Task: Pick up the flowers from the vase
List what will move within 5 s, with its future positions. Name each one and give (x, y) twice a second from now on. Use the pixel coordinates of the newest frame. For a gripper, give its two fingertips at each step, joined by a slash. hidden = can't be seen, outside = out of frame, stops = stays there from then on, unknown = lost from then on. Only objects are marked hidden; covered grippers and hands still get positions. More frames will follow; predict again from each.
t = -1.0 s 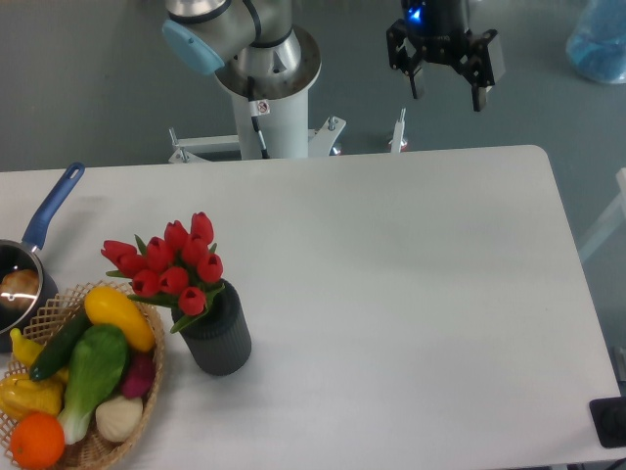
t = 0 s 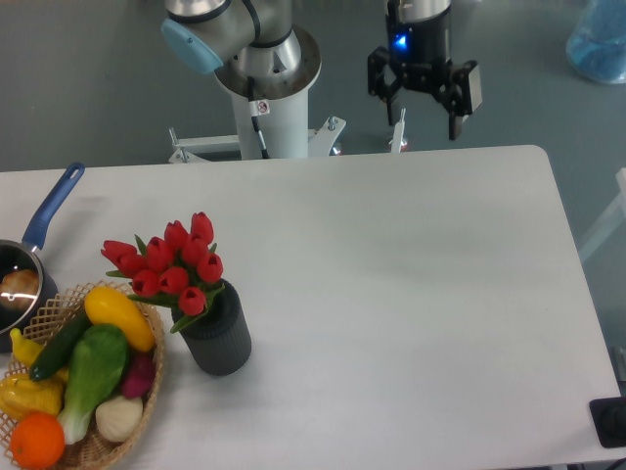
gripper: (449, 137)/(393, 123) (411, 170)/(354, 155) (333, 236)/(286, 204) (305, 271)/(261, 233) (276, 278)/(234, 235) (264, 283)/(226, 239) (246, 288)/(215, 242) (234, 294)/(204, 247) (228, 297)/(196, 249) (223, 296)/(190, 247) (215, 303)/(184, 254)

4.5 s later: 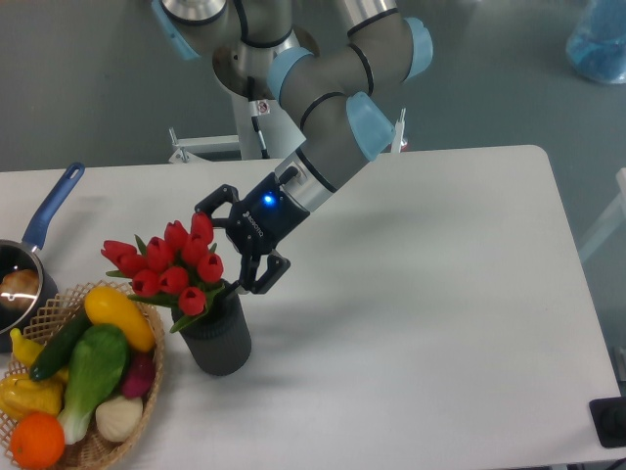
bouquet of red tulips: (176, 276) (176, 276) (175, 276) (166, 272) (172, 271) (171, 266) (164, 246) (150, 216) (140, 187) (141, 153) (196, 121)
gripper: (223, 296)/(190, 247) (215, 303)/(184, 254) (210, 304)/(179, 255) (197, 297)/(182, 274) (202, 296)/(188, 276) (200, 294)/(185, 273) (195, 274)/(178, 253) (181, 247)/(163, 225) (172, 216)/(151, 194) (165, 185)/(144, 162) (226, 153)/(200, 129)

